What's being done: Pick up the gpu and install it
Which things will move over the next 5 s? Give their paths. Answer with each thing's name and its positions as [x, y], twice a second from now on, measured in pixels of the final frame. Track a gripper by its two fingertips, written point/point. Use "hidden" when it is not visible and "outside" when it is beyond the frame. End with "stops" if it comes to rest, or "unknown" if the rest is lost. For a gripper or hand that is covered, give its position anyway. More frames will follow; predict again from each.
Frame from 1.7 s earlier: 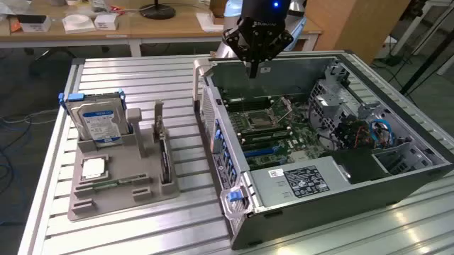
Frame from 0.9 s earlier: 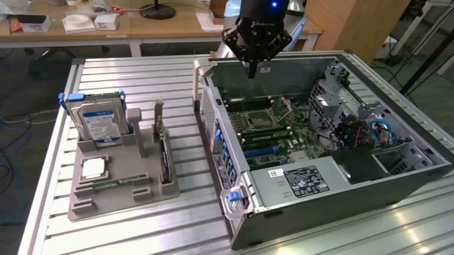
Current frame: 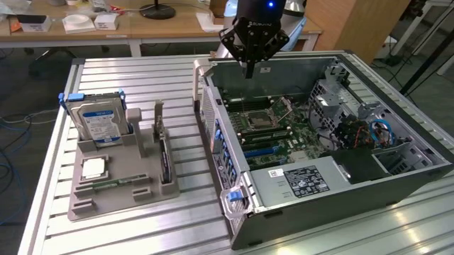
gripper: [246, 76]/[246, 76] [242, 77]/[242, 77] [239, 77]/[239, 77] [236, 77]/[236, 77] [234, 77]/[234, 77] [232, 78]/[231, 78] [230, 78]/[230, 78] [228, 78]/[228, 78] [226, 78]/[226, 78] [223, 78]/[223, 78] [221, 79]/[221, 79]

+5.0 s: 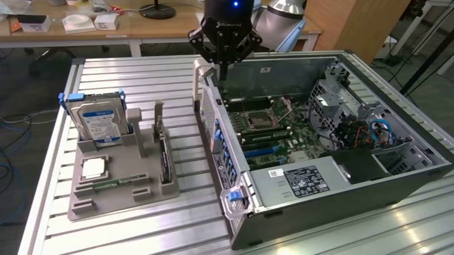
gripper: [221, 79]/[221, 79] [219, 79]/[219, 79] [218, 79]/[217, 79] [216, 79]/[216, 79] [214, 79]/[214, 79] [210, 80]/[210, 80] [207, 80]/[206, 80] [204, 80]/[204, 80] [201, 80]/[201, 81] [199, 81]/[198, 81] [195, 81]/[195, 81]

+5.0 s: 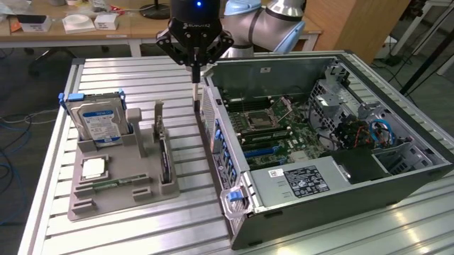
gripper: [195, 81]/[195, 81] [191, 81]/[191, 81] [188, 82]/[188, 82] [185, 82]/[185, 82] [181, 82]/[181, 82] [178, 83]/[178, 83] [174, 83]/[173, 83] [169, 83]/[168, 83] [164, 84]/[164, 84] stops

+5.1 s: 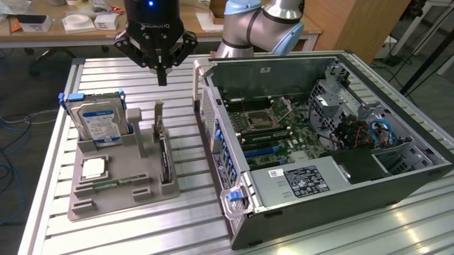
gripper: [162, 84]/[162, 84] [162, 84]/[162, 84] [166, 84]/[158, 84] [171, 83]/[153, 84] [171, 84]/[153, 84] [171, 87]/[154, 88] [172, 91]/[155, 91] [172, 94]/[155, 95] [173, 97]/[156, 98] [173, 99]/[157, 100] [173, 101]/[157, 102]

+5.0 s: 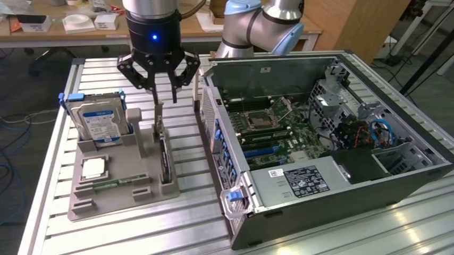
gripper: [173, 101]/[157, 102] [174, 102]/[157, 103] [174, 103]/[157, 104] [174, 106]/[158, 107] [173, 110]/[157, 112] [173, 113]/[157, 115] [173, 116]/[157, 117] [172, 120]/[156, 122] [172, 125]/[156, 126] [172, 125]/[156, 127] [171, 128]/[155, 129]

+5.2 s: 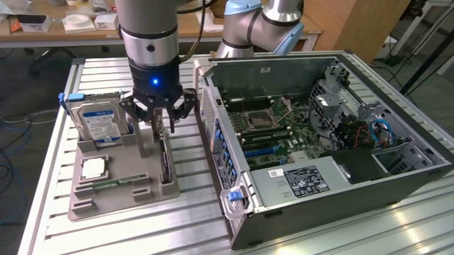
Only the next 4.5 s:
gripper: [171, 130]/[156, 131] [172, 139]/[157, 140] [173, 142]/[157, 143] [173, 145]/[158, 146] [173, 148]/[158, 150] [172, 151]/[157, 153] [171, 153]/[156, 154] [171, 154]/[157, 155] [169, 154]/[154, 156] [167, 155]/[152, 156]

